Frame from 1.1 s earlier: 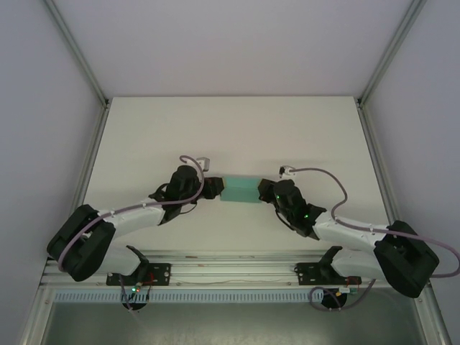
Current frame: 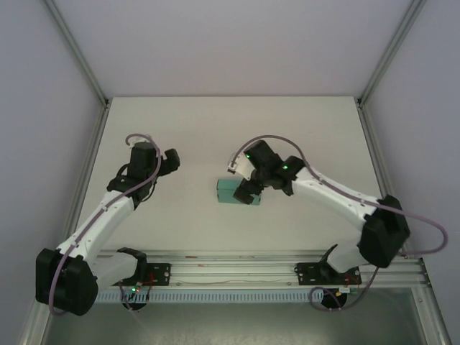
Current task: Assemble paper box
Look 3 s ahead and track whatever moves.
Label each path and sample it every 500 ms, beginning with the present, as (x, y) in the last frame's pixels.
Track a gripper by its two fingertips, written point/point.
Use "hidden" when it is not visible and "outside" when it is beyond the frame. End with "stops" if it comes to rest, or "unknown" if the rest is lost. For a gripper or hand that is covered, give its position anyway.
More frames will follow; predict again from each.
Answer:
left gripper: (173, 150)/(166, 152) (172, 156)/(165, 159) (172, 158)/(164, 160) (171, 157)/(164, 159) (171, 155)/(163, 157) (165, 156)/(146, 161) (159, 156)/(128, 164)
right gripper: (236, 196)/(248, 203) (233, 193)/(246, 198) (237, 192)/(251, 197) (246, 191)/(259, 198) (255, 191)/(267, 200) (278, 177)/(283, 188) (301, 163)/(300, 175)

